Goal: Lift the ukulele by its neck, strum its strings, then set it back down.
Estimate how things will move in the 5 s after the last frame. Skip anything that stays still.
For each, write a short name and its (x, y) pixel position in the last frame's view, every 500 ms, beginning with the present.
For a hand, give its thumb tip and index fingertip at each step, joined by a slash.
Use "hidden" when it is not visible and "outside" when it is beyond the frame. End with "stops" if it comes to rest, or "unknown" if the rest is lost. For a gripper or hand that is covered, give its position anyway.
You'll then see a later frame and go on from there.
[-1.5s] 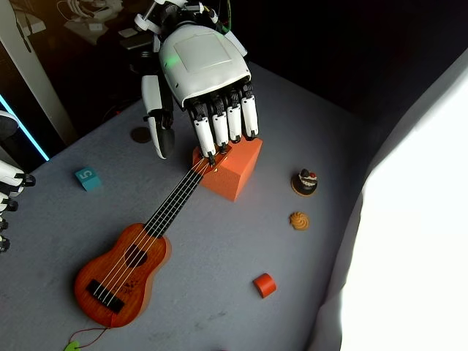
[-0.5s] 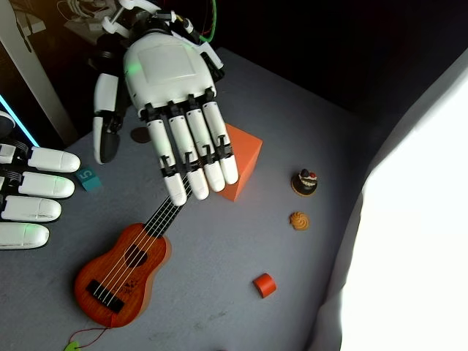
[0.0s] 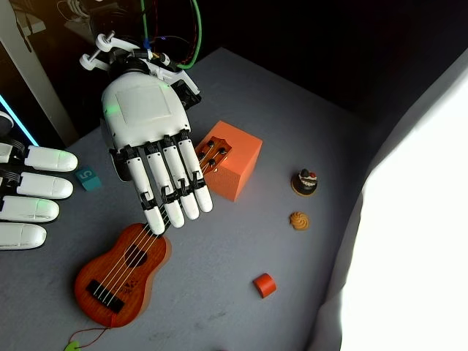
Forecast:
small brown ukulele: (140, 249) (140, 249) (140, 249) (140, 249) (140, 249) (141, 248) (138, 244) (132, 238) (122, 231) (104, 221) (102, 218)
left robot hand: (9, 124)/(78, 162) (5, 130)/(72, 174) (1, 136)/(67, 186) (2, 139)/(68, 191) (6, 140)/(74, 191) (9, 145)/(76, 194) (10, 147)/(78, 196) (10, 146)/(80, 196) (11, 144)/(86, 195) (15, 145)/(99, 192) (15, 152)/(97, 195)
right robot hand: (126, 180)/(159, 233) (140, 192)/(179, 242) (155, 204)/(199, 251) (162, 209)/(208, 256) (163, 210)/(209, 258) (165, 209)/(210, 258) (168, 204)/(198, 236) (168, 197)/(185, 216) (162, 187)/(173, 205) (149, 174)/(160, 193) (149, 169)/(160, 189)

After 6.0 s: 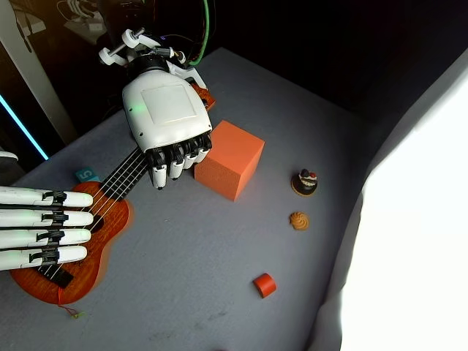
small brown ukulele: (98, 212) (98, 211) (94, 210) (94, 209) (92, 212) (79, 229) (88, 241) (93, 249) (109, 251) (103, 258) (98, 265)
left robot hand: (16, 165)/(93, 200) (20, 170)/(99, 208) (21, 160)/(100, 201) (15, 141)/(96, 184) (3, 135)/(87, 184) (1, 160)/(80, 215) (0, 158)/(78, 214) (0, 153)/(78, 209) (0, 151)/(78, 207) stops
right robot hand: (148, 159)/(159, 181) (148, 159)/(159, 181) (144, 160)/(155, 182) (144, 160)/(155, 182) (142, 163)/(153, 184) (130, 175)/(141, 197) (135, 185)/(146, 204) (135, 192)/(147, 212) (144, 196)/(157, 215) (137, 205)/(152, 224) (129, 215)/(151, 237)

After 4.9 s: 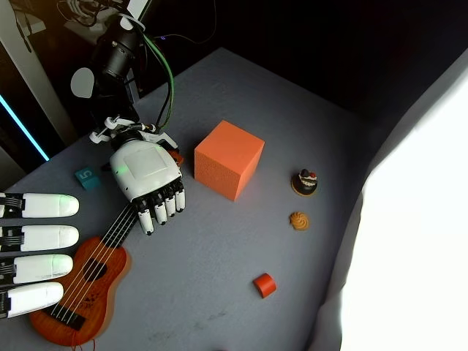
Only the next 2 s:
small brown ukulele: (99, 263) (97, 274) stops
left robot hand: (0, 149)/(79, 205) (0, 149)/(78, 205) (0, 145)/(79, 201) (0, 133)/(69, 188) (0, 135)/(28, 189)
right robot hand: (132, 211)/(148, 231) (118, 229)/(160, 260) (80, 225)/(145, 263) (64, 195)/(127, 234) (42, 151)/(98, 183)

